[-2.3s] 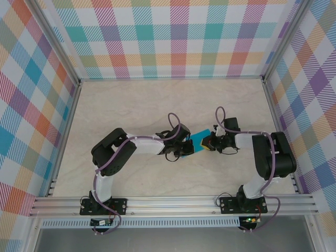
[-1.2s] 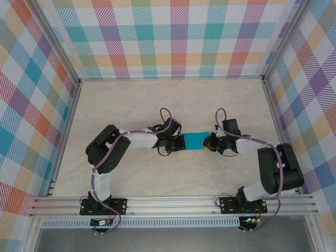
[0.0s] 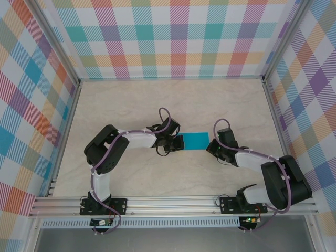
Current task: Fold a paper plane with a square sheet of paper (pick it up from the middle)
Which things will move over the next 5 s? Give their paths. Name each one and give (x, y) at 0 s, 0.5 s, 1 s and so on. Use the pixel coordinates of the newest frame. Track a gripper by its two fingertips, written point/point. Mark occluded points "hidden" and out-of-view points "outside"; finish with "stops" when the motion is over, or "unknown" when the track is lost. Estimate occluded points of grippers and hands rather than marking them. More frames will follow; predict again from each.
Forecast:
robot's left gripper: (182, 148)/(182, 148) (180, 148)/(180, 148) (182, 146)/(182, 146) (190, 148)/(190, 148) (187, 147)/(187, 147) (177, 145)/(177, 145) (167, 144)/(167, 143) (151, 130)/(163, 123) (138, 132)/(153, 124) (138, 134)/(153, 126) (144, 138)/(158, 130)
robot's right gripper: (210, 147)/(210, 147) (209, 144)/(209, 144) (197, 144)/(197, 144) (199, 147)/(199, 147) (199, 147)/(199, 147) (199, 147)/(199, 147) (200, 147)/(200, 147) (184, 134)/(189, 135) (169, 139)/(174, 140) (179, 158)/(187, 157) (190, 142)/(200, 145)

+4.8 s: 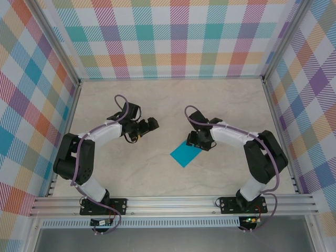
folded blue paper: (191, 148) (184, 145) (181, 144) stops
robot's left gripper: (142, 135)/(156, 127) (152, 143)/(165, 136) (154, 150)/(166, 144) (138, 148)/(150, 139) (137, 150)/(149, 140) (137, 150)/(149, 140) (137, 151)/(149, 141) (136, 152)/(148, 142) (141, 150)/(149, 144) (159, 151)/(159, 151) (149, 149)/(151, 148)
robot's right gripper: (190, 144)/(200, 147) (182, 138)/(190, 140) (176, 137)/(185, 138) (165, 155)/(178, 153) (167, 158)/(180, 155) (167, 158)/(179, 156) (166, 157)/(179, 156) (166, 157)/(179, 156) (168, 156)/(177, 156) (167, 156)/(176, 156) (163, 154)/(174, 151)

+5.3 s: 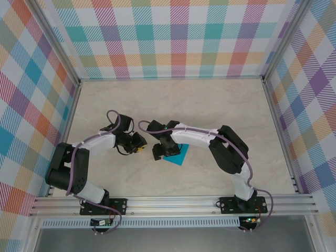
robot's left gripper: (143, 147)/(146, 145) (142, 149)/(145, 147) (142, 149)/(145, 147) (154, 146)/(156, 145) (167, 150)/(168, 149) (170, 152)/(170, 152) (170, 153)/(170, 153) (174, 150)/(175, 150) stops
robot's right gripper: (159, 157)/(172, 154) (163, 159)/(173, 156) (166, 157)/(174, 156) (170, 155)/(175, 155) (174, 153)/(180, 154) (173, 147)/(180, 149) (176, 147)/(179, 148) (177, 151)/(179, 152) (182, 147)/(185, 149) (177, 148)/(181, 151) (180, 149)/(181, 149)

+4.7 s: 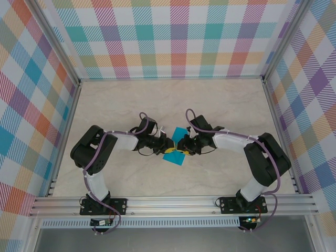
robot's right gripper: (177, 150)/(181, 151) (182, 149)/(182, 149) (184, 149)/(184, 149) (184, 150)/(184, 150) (184, 150)/(184, 150) (184, 150)/(185, 150) (184, 150)/(185, 150) (184, 149)/(186, 150) (183, 146)/(184, 146) (183, 150)/(183, 150) (183, 150)/(183, 150)

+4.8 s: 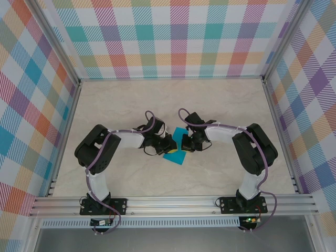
robot's left gripper: (177, 150)/(177, 150) (178, 146)/(178, 146) (175, 146)/(175, 146) (169, 140)/(170, 140) (176, 145)/(176, 145) (175, 147)/(175, 147) stops
robot's right gripper: (183, 150)/(183, 150) (183, 150)/(183, 150) (183, 150)/(183, 150) (183, 150)/(183, 150) (183, 150)/(183, 150) (179, 151)/(179, 151) (175, 154)/(175, 154) (176, 157)/(176, 157) (177, 158)/(177, 158) (178, 159)/(179, 159) (180, 161)/(180, 161)

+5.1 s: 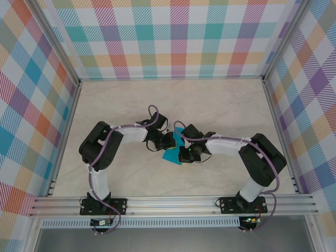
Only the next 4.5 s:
robot's right gripper: (180, 161)/(180, 161) (180, 163)/(180, 163) (175, 154)/(175, 154) (175, 154)/(175, 154) (179, 160)/(179, 160) stops

